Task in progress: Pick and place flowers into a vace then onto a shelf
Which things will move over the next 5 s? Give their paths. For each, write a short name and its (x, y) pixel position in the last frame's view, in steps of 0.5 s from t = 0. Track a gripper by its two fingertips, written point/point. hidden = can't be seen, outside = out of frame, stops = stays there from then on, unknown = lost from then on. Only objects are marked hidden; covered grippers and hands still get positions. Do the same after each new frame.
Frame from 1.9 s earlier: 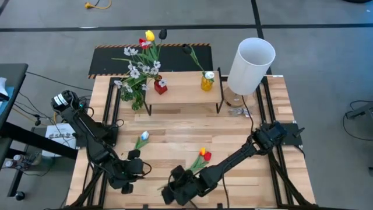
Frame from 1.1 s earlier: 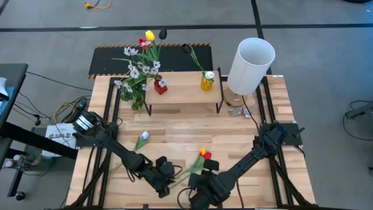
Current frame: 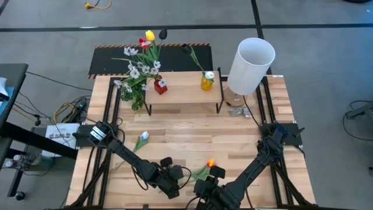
yellow-orange tulip: (193, 176) (190, 168) (189, 145) (183, 133) (167, 122) (162, 126) (160, 128) (160, 127) (156, 139) (155, 146) (154, 151)
robot's left gripper: (178, 179)/(178, 179) (178, 172)/(178, 172) (177, 152)/(177, 152) (174, 141)/(174, 141) (158, 132)/(158, 132) (154, 134)/(154, 134) (155, 138)/(155, 138) (155, 139)/(155, 139) (151, 149)/(151, 149) (146, 159)/(146, 159) (148, 161)/(148, 161)
robot's right gripper: (202, 187)/(204, 182) (202, 187)/(204, 182) outside outside outside (170, 152)/(173, 150) (161, 139)/(167, 136) (159, 139)/(169, 135) (161, 156)/(168, 151) (159, 166)/(165, 160) (151, 157)/(156, 152)

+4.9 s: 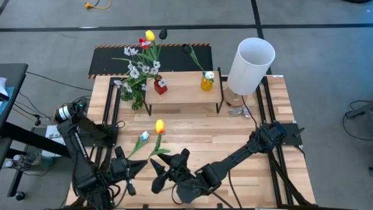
yellow-orange tulip: (154, 151) (155, 149) (154, 150) (154, 151) (165, 162) (176, 183) (182, 161) (189, 140) (197, 114) (210, 71) (223, 27)
robot's left gripper: (148, 161)/(148, 161) (149, 160)/(149, 160) (150, 158)/(150, 158) (150, 157)/(151, 159) (148, 156)/(152, 164) (148, 157)/(151, 164) (141, 154)/(144, 162) (139, 158)/(142, 165) (140, 155)/(143, 162) (144, 140)/(148, 146) (148, 133)/(153, 139)
robot's right gripper: (151, 158)/(157, 153) (147, 151)/(152, 147) (149, 150)/(150, 149) (149, 150)/(150, 150) (163, 160)/(163, 160) (175, 186)/(175, 186) outside (155, 195)/(155, 195) (188, 98)/(188, 98) (215, 28)/(215, 28) (219, 30)/(219, 30)

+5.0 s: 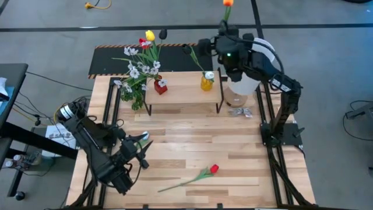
yellow-orange tulip: (223, 27) (218, 42) (218, 46) (218, 46) (216, 50) (212, 57) (210, 55) stops
robot's left gripper: (148, 133)/(153, 139) (148, 133)/(153, 139) (148, 134)/(153, 140) (148, 134)/(153, 140) (148, 134)/(153, 140) (148, 134)/(153, 140) (148, 134)/(153, 140) (148, 134)/(153, 140) (149, 132)/(154, 139) (157, 150)/(159, 157) (174, 179)/(174, 186)
robot's right gripper: (219, 30)/(219, 30) (215, 44)/(215, 44) (217, 49)/(217, 49) (216, 50)/(216, 50) (215, 50)/(217, 50) (213, 52)/(217, 52) (208, 59)/(217, 58) (217, 59)/(226, 58) (183, 140)/(184, 134) (212, 207)/(213, 202) outside

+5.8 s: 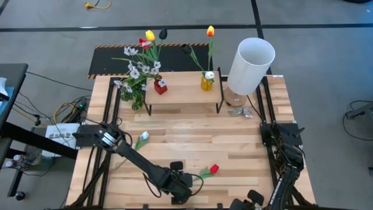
red tulip: (193, 178) (193, 178) (193, 178) (193, 178) (196, 178) (191, 174) (180, 167) (168, 160) (164, 158) (163, 155) (163, 154)
robot's left gripper: (184, 180)/(184, 187) (183, 181)/(183, 184) (183, 181)/(183, 184) (183, 180)/(184, 184) (184, 181)/(184, 182) (181, 171)/(181, 171) (166, 165)/(166, 165) (159, 171)/(159, 171) (160, 170)/(160, 170) (162, 166)/(162, 166) (164, 164)/(164, 164)
robot's right gripper: outside/(240, 207) (235, 209)/(237, 205) (234, 206)/(237, 201) (233, 205)/(236, 201) (233, 206)/(235, 201) outside outside outside (154, 186)/(154, 186) (154, 158)/(154, 158) (159, 175)/(159, 175)

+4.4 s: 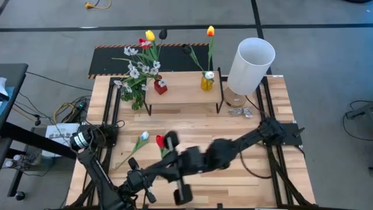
robot's left gripper: (161, 167)/(161, 167) (164, 164)/(164, 164) (164, 164)/(164, 164) (164, 164)/(164, 164) (164, 163)/(164, 163) (165, 164)/(165, 164) (165, 164)/(165, 164) (165, 164)/(165, 164) stops
robot's right gripper: (147, 171)/(147, 171) (161, 161)/(161, 161) outside outside outside outside (209, 196)/(209, 196) (243, 168)/(243, 168) (270, 186)/(270, 186) outside outside

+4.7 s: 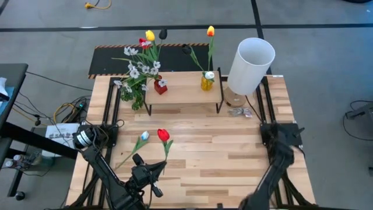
red tulip: (166, 151) (166, 151) (166, 151) (166, 151) (165, 152) (164, 154) (164, 157) (160, 164) (159, 167) (159, 167) (159, 174)
robot's left gripper: (166, 161)/(166, 161) (166, 162)/(166, 162) (165, 163)/(165, 163) (164, 162)/(164, 162) (164, 163)/(164, 163) (164, 165)/(164, 165) (163, 168)/(163, 168) (158, 176)/(158, 176) (158, 177)/(158, 177) (157, 177)/(157, 177) (156, 174)/(159, 179)
robot's right gripper: outside outside outside outside outside (166, 172)/(166, 172) (162, 176)/(168, 170) (155, 177)/(160, 172) (154, 174)/(157, 170) (156, 171)/(156, 171) (158, 173)/(158, 173)

